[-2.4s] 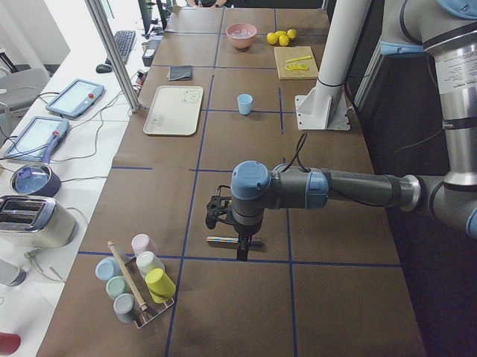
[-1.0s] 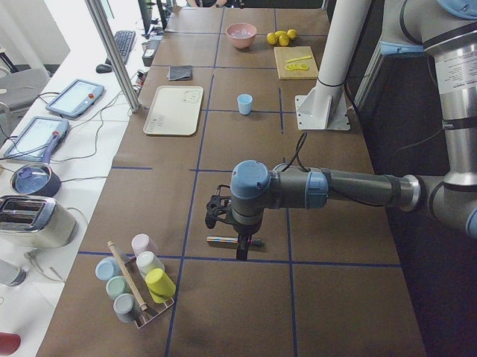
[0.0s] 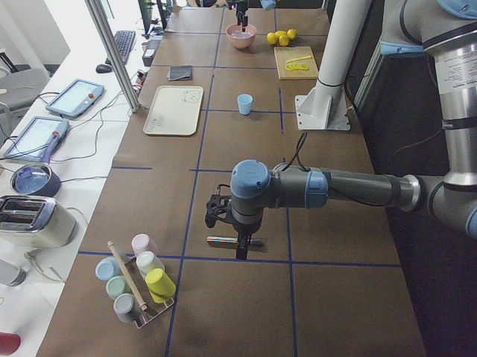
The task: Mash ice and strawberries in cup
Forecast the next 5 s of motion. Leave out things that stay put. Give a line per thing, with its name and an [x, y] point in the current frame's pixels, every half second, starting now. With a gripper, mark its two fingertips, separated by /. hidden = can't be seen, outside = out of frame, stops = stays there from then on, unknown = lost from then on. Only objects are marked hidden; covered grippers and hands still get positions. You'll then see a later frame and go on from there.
robot's right gripper: [244, 34]/[240, 28] [246, 38]/[242, 33] [246, 39]/[242, 34] [246, 40]/[243, 35] [246, 41]/[243, 37] [245, 40]/[244, 38] [240, 34]/[239, 33] [233, 43]/[232, 41] [237, 70]/[237, 68] [243, 89]/[243, 86] [244, 97]/[245, 94]

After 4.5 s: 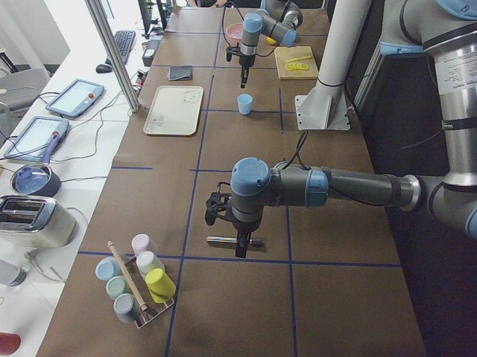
robot's right gripper: [243, 88]/[243, 86] [244, 97]/[245, 94] [246, 101]/[246, 94] [239, 92]/[240, 82] [228, 62]/[225, 52] [233, 32]/[227, 25] [240, 29]/[235, 23] [242, 35]/[236, 29] [249, 37]/[243, 32] stops

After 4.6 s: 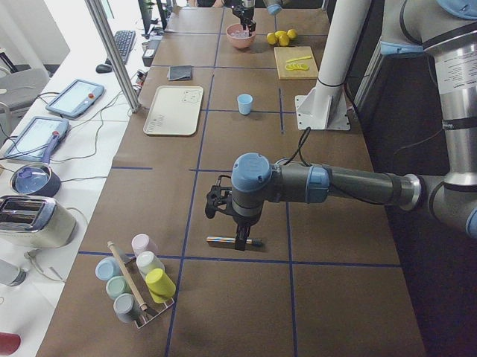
robot's right gripper: [251, 39]/[245, 35] [250, 38]/[245, 34] [249, 37]/[246, 34] [247, 34]/[245, 33] [242, 29]/[240, 27] [233, 40]/[233, 38] [233, 58]/[233, 56] [240, 76]/[241, 73] [246, 89]/[246, 87] [247, 97]/[247, 94] [248, 100]/[249, 91]

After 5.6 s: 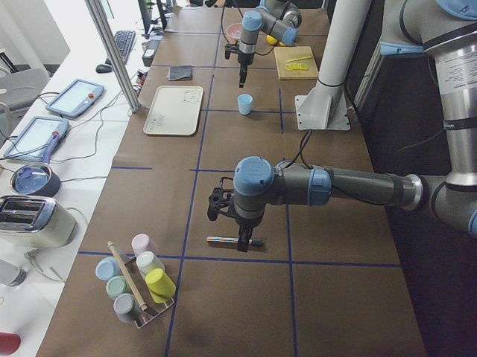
robot's right gripper: [242, 89]/[242, 79] [231, 59]/[229, 50] [232, 33]/[228, 25] [240, 25]/[236, 18] [237, 30]/[235, 23] [236, 33]/[235, 27] [238, 36]/[237, 30] [239, 37]/[238, 32] [239, 36]/[238, 34] [236, 32]/[236, 31] [229, 35]/[228, 34]

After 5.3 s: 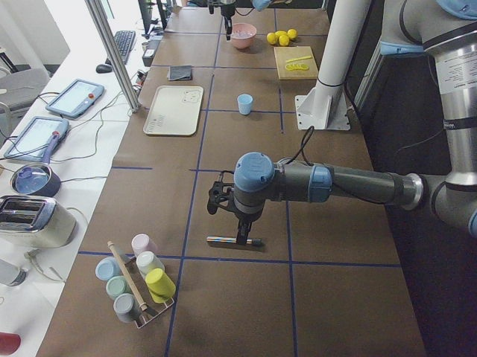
robot's left gripper: [242, 239]/[248, 212] [242, 239]/[248, 212] [243, 239]/[249, 212] [243, 239]/[249, 213] [243, 239]/[249, 213] [243, 239]/[249, 212] [242, 238]/[248, 211] [242, 239]/[248, 213] [243, 240]/[249, 214] [242, 239]/[248, 213] [227, 228]/[235, 203]
robot's right gripper: [229, 42]/[229, 40] [240, 61]/[239, 59] [245, 86]/[245, 84] [246, 96]/[246, 93] [247, 98]/[247, 91] [242, 94]/[242, 84] [226, 71]/[225, 62] [226, 39]/[222, 31] [237, 14]/[232, 7] [250, 2]/outside [254, 1]/outside

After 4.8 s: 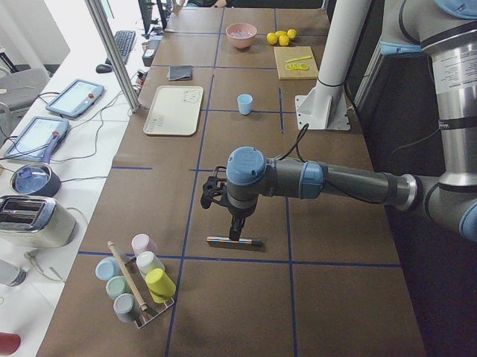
red strawberry: hidden hidden hidden [238, 197] [238, 197] [238, 197] [238, 194] [237, 189] [237, 184] hidden hidden
robot's left gripper: [235, 235]/[243, 209] [223, 223]/[231, 198] [223, 206]/[231, 184] [229, 199]/[232, 180] [229, 201]/[233, 183] [232, 204]/[236, 187] [233, 204]/[237, 188] [236, 202]/[237, 195] [236, 184]/[238, 178] [236, 137]/[237, 133] [244, 104]/[244, 99]

